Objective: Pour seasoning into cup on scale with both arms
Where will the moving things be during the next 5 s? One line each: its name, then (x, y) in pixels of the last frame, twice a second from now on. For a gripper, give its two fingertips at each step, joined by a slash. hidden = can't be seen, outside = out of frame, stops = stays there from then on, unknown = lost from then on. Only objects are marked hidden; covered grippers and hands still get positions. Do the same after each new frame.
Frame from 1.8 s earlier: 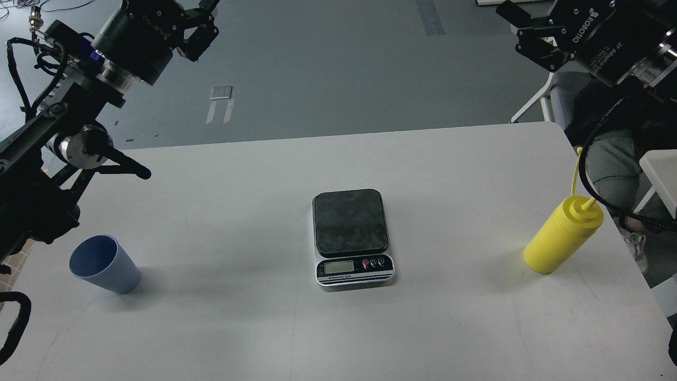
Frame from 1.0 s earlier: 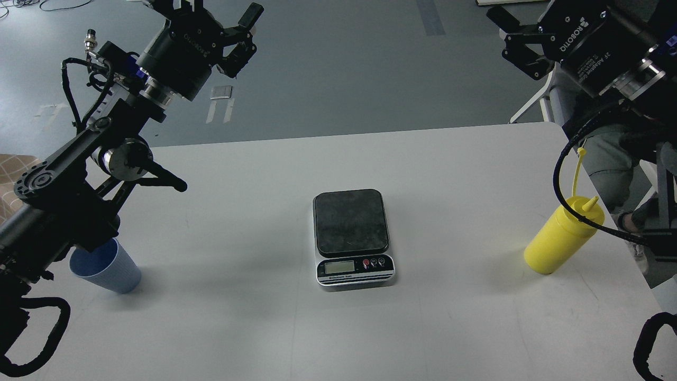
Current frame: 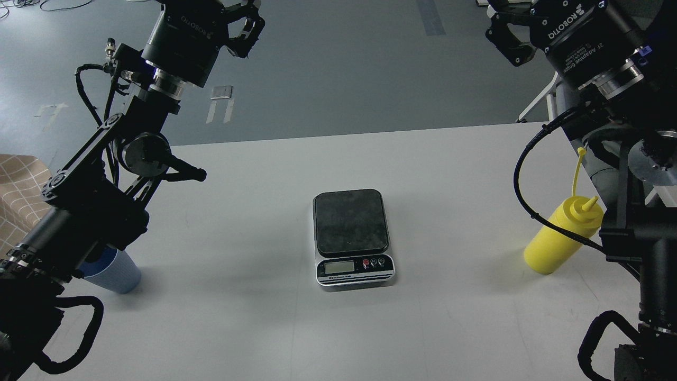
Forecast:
blue plastic cup: (106, 265) (106, 265) (106, 265) (106, 265) (106, 265) (106, 265) (106, 265) (106, 265) (106, 265) (108, 263) (145, 210)
robot's left gripper: outside outside outside outside/(210, 18) (54, 104)/(14, 105) (39, 210)/outside (90, 238)/(52, 232) (101, 244)/(63, 238) (97, 253)/(74, 251) (89, 247)/(89, 247) (98, 214)/(98, 214)
robot's right gripper: outside outside outside outside/(487, 9) outside/(496, 24) outside/(498, 34) outside/(508, 37) outside/(513, 43) outside/(515, 48) (562, 7)/(514, 62) (560, 17)/(513, 71)

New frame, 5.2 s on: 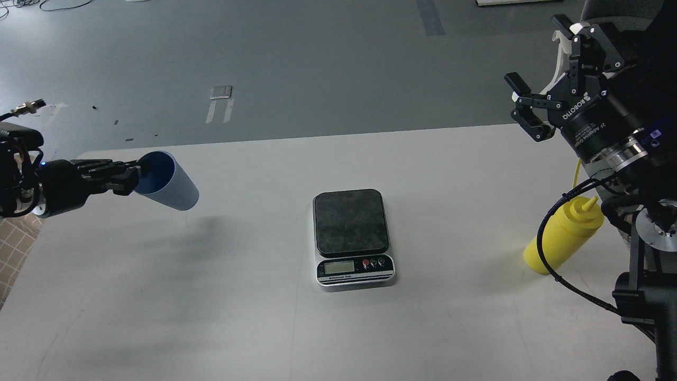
blue plastic cup: (166, 181) (266, 184) (335, 185) (333, 198) (347, 206) stops
robot's left gripper: (148, 167)/(148, 167) (306, 166)/(306, 166) (332, 163)/(332, 163) (327, 176)/(327, 176) (345, 185)/(345, 185) (338, 185)/(338, 185) (346, 188)/(323, 159) (356, 119)/(326, 109) outside outside/(203, 29) (202, 1)/(231, 48)
robot's right gripper: (560, 18)/(513, 72) (563, 12)/(514, 67) (567, 10)/(518, 65) (578, 6)/(528, 62) (586, 8)/(534, 63) (604, 3)/(549, 58) (602, 5)/(548, 61) (597, 8)/(544, 63) (599, 5)/(545, 60) outside outside

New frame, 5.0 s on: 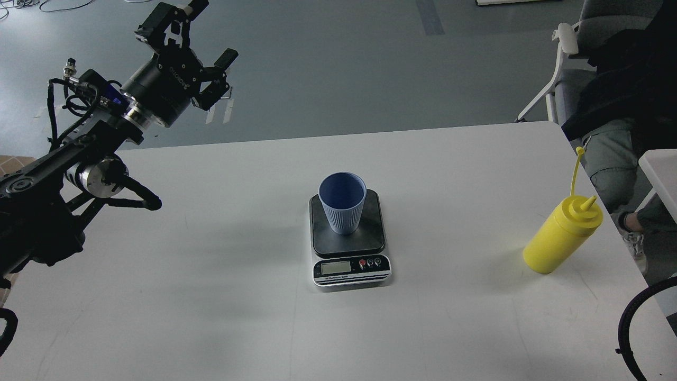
yellow squeeze bottle: (564, 234) (564, 234) (564, 234) (564, 234) (564, 234) (564, 234) (563, 230) (561, 221) (565, 216) (570, 195) (573, 171)
robot's left gripper: (202, 1)/(231, 48) (212, 9)/(238, 56) (214, 10)/(242, 57) (211, 9)/(239, 56) (213, 6)/(241, 54) (213, 6)/(241, 54) (215, 5)/(243, 54) (215, 5)/(244, 54) (213, 7)/(241, 56) (213, 18)/(240, 66) (201, 12)/(230, 60)
robot's right gripper: outside outside/(658, 185) (670, 194)/(601, 210) (640, 213)/(577, 230) (624, 230)/(566, 245) (622, 249)/(566, 262) (612, 227)/(557, 243) (598, 210)/(546, 228) (582, 202)/(541, 217) (574, 203)/(569, 205) (576, 179)/(576, 179)

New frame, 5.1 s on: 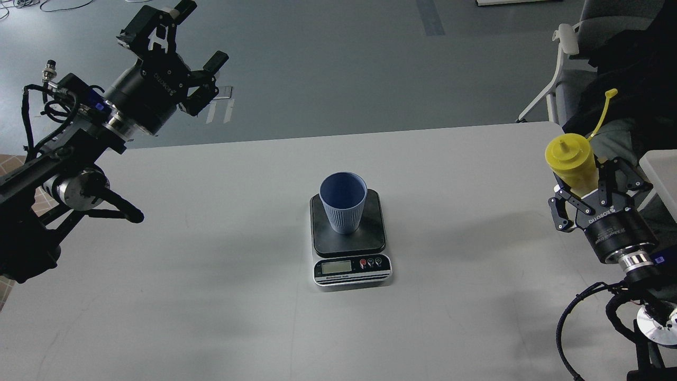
yellow squeeze bottle: (574, 166) (503, 49) (385, 74) (366, 70) (427, 25) (504, 36) (538, 118) (547, 151) (556, 184) (562, 190) (566, 193)
robot's left gripper: (187, 1)/(219, 50) outside/(185, 27) outside/(161, 21) outside/(165, 23) outside/(170, 28) outside/(177, 35) (162, 7)/(188, 54) (166, 14)/(190, 61) (169, 14)/(192, 61) (172, 15)/(195, 62) (177, 16)/(200, 62)
robot's right gripper: (573, 156)/(573, 156) (491, 44)/(491, 44) (370, 81)/(370, 81) (348, 85)/(348, 85) (394, 19)/(394, 19) outside (534, 109)/(534, 109) (545, 133)/(544, 134) (555, 175)/(552, 175) (588, 191)/(540, 201) (597, 202)/(546, 212)

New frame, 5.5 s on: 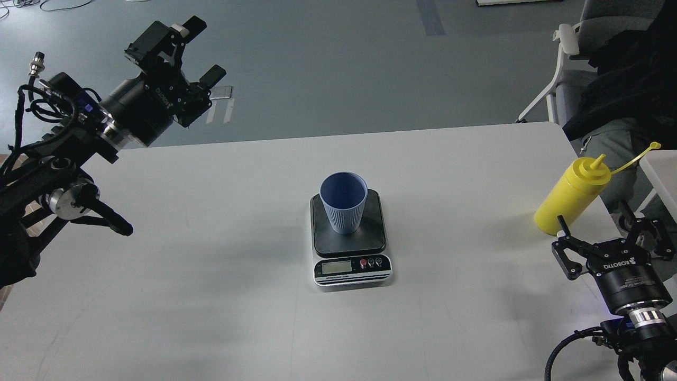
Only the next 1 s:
robot's left gripper: (199, 22)/(219, 66) (196, 16)/(218, 61) (187, 1)/(211, 48)
robot's right gripper: (620, 206)/(563, 219) outside/(624, 171) outside

